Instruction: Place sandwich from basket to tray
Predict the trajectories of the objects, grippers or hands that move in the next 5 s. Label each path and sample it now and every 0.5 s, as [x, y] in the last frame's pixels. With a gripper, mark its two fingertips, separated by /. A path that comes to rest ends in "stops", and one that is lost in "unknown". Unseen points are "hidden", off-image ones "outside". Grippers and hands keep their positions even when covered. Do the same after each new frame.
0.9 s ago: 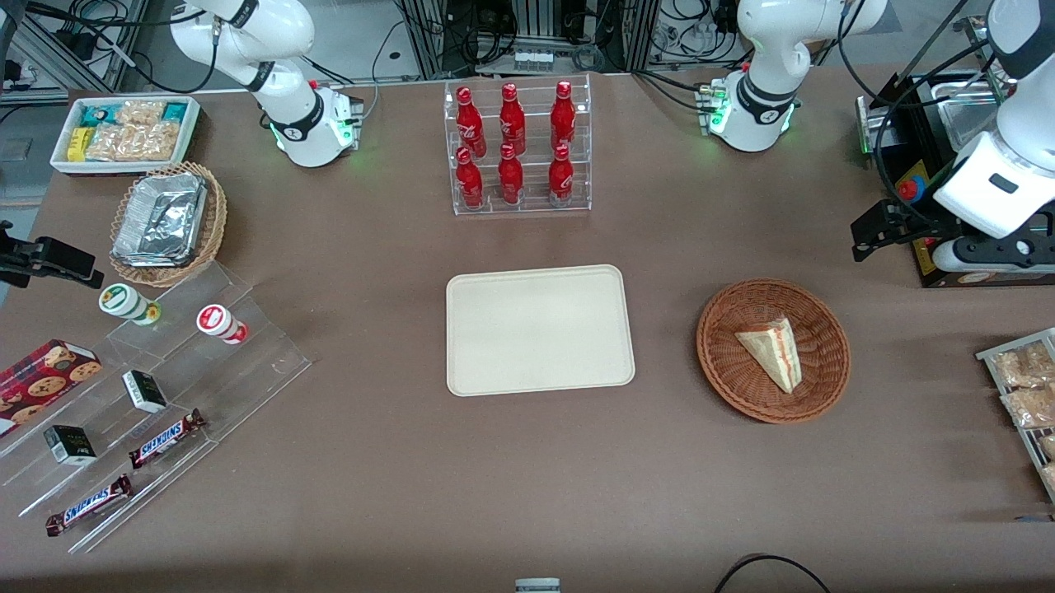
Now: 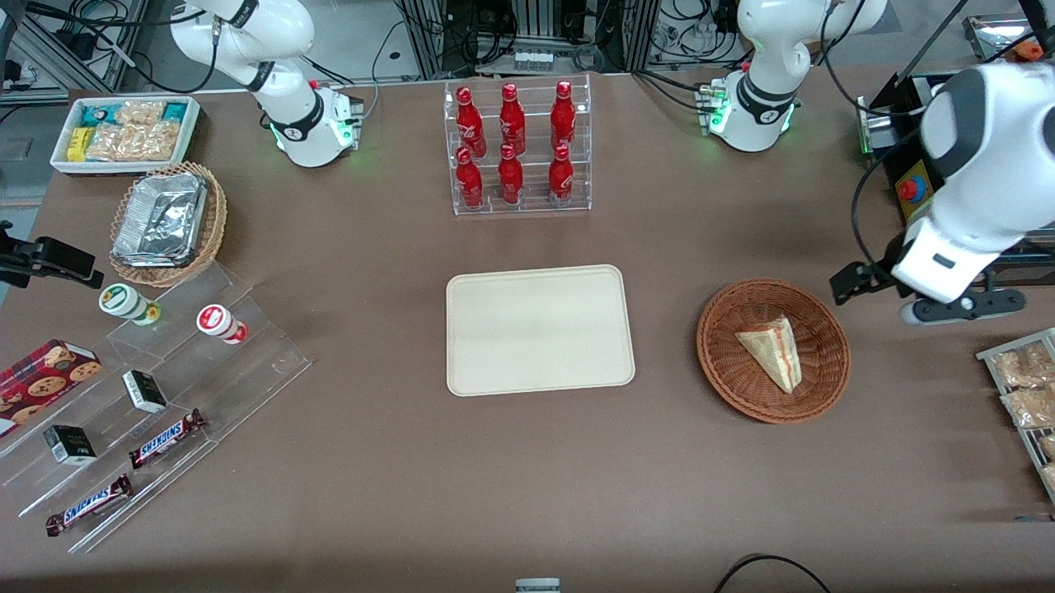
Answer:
triangular sandwich: [773, 352] [773, 352] [773, 352] [767, 350] [743, 338] [718, 327] [641, 322] [549, 322] [539, 322] stops
gripper: [841, 297]/[899, 290] [784, 326]/[825, 307] [764, 336]/[797, 316] [760, 341]/[777, 330] [780, 338]/[786, 335] [747, 304]/[756, 301] [613, 289]/[622, 287] [546, 293]/[553, 292] [531, 300]/[538, 299] [529, 301]/[540, 299] [518, 305]/[562, 296]

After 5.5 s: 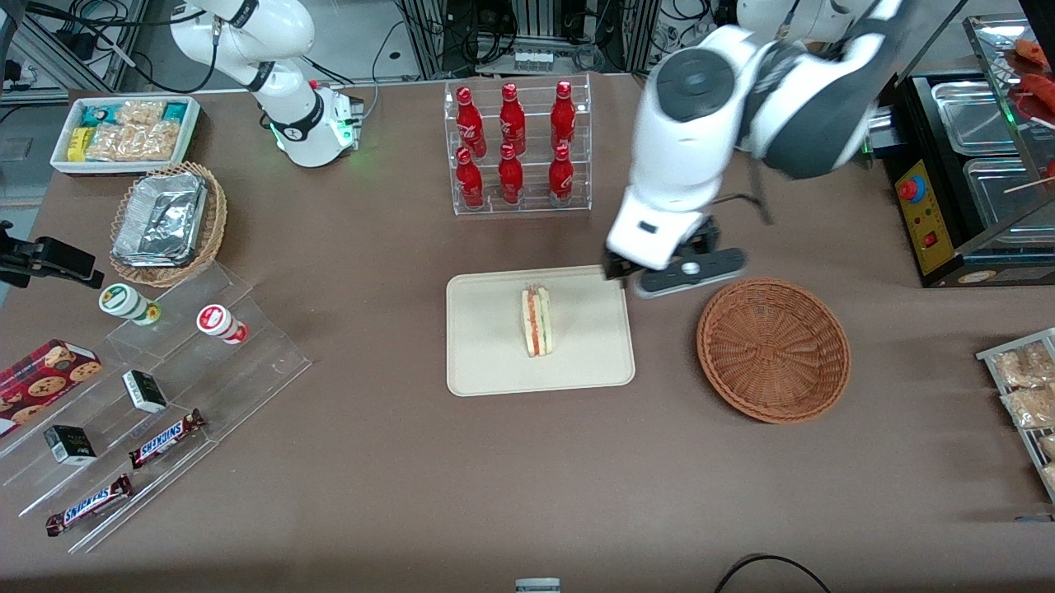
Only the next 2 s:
gripper: [622, 284]/[680, 269] [753, 247]/[820, 239] [900, 223]/[971, 224] [876, 245]/[947, 250] [895, 248]/[968, 252]

